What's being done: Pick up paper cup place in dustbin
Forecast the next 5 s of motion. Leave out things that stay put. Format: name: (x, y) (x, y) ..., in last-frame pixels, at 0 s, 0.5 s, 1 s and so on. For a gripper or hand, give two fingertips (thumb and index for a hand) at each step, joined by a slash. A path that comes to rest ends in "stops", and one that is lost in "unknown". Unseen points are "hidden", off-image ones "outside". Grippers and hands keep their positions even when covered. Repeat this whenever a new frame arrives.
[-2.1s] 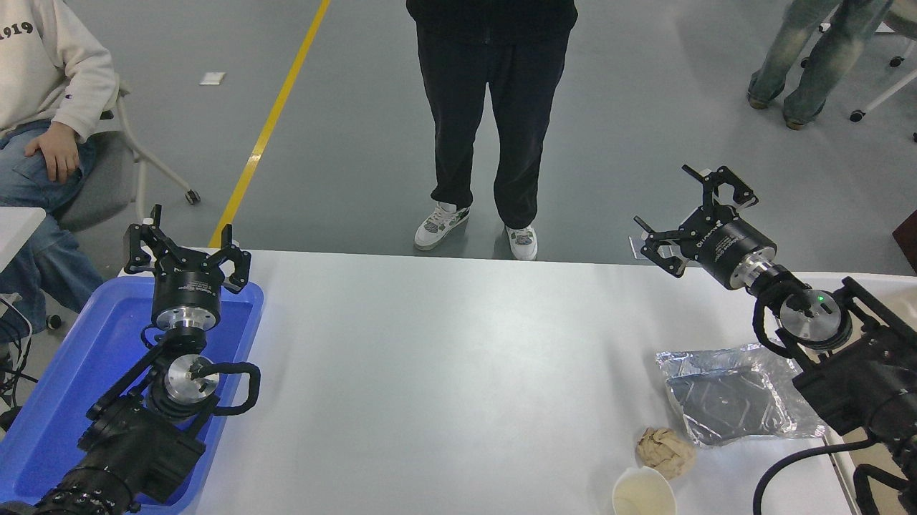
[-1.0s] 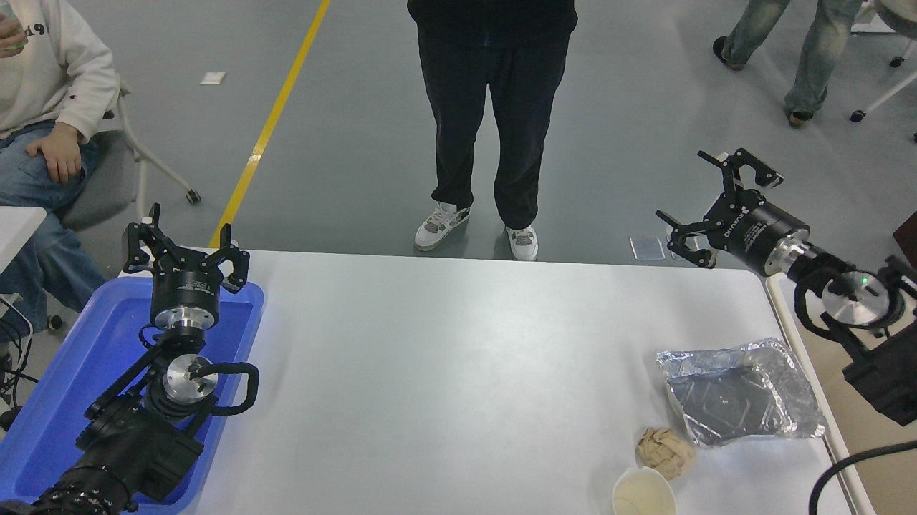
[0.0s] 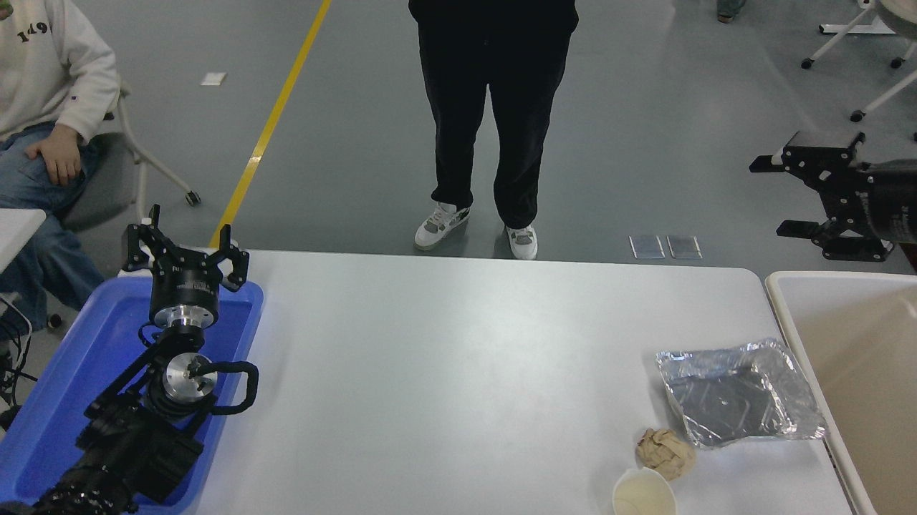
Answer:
robot's right gripper: (749, 167)/(768, 228) (757, 214)/(805, 260) (784, 226)/(863, 248) (783, 215)/(875, 224) (694, 217)/(784, 222) (674, 279)/(760, 284) (703, 338)/(788, 351) (715, 401)/(796, 419) (696, 444)/(770, 460) (684, 466)/(752, 482) (675, 479)/(739, 499)

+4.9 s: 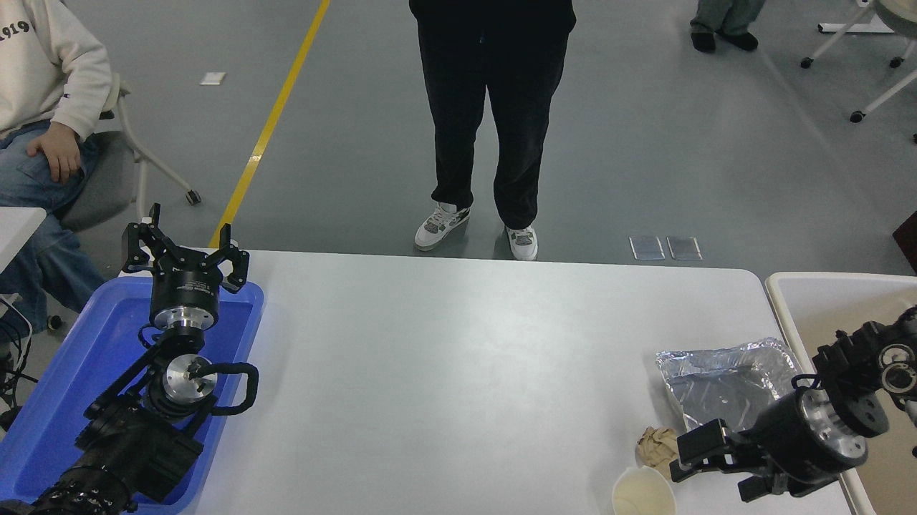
white paper cup: (643, 495) (643, 495) (643, 495) (643, 495) (643, 495) (649, 492) (667, 473) (716, 405) (771, 327) (860, 180) hidden
human hand on the left: outside outside outside (32, 123)/(56, 105) (37, 132)/(53, 142) (41, 137)/(60, 152) (44, 141)/(67, 153) (47, 142)/(71, 153) (50, 143)/(75, 152) (57, 145)/(79, 152) (55, 197)/(57, 217)
human hand on the right: (27, 153)/(54, 180) (27, 153)/(54, 180) (27, 153)/(55, 180) (39, 130)/(64, 177) (36, 132)/(60, 177) (33, 131)/(62, 177) (33, 136)/(62, 177) (33, 139)/(62, 177) (30, 136)/(58, 172) (7, 103)/(30, 132) (17, 20)/(6, 30)
robot's right gripper: (679, 479)/(743, 498) (663, 486)/(725, 509) (651, 499)/outside (651, 508)/outside (657, 510)/outside outside (691, 495)/(691, 495) (745, 419)/(745, 419) (795, 336)/(795, 336) (908, 184)/(908, 184) outside

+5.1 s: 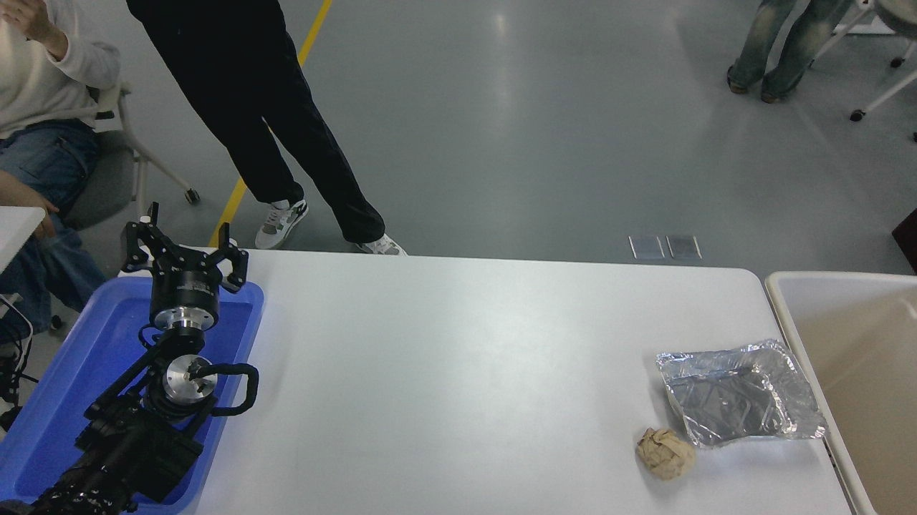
human hand on the right: (20, 1)/(1, 7) (11, 3)/(0, 10) (14, 1)/(0, 4) (14, 1)/(0, 4) (14, 1)/(0, 4) (14, 1)/(0, 4) (12, 3)/(0, 8) (4, 12)/(0, 24) (19, 46)/(23, 61) (80, 150)/(105, 169) (85, 156)/(107, 177)
robot's right gripper: outside outside outside outside outside outside outside (913, 155)/outside (809, 131)/(865, 169) (693, 167)/(763, 181) (642, 269)/(716, 267)

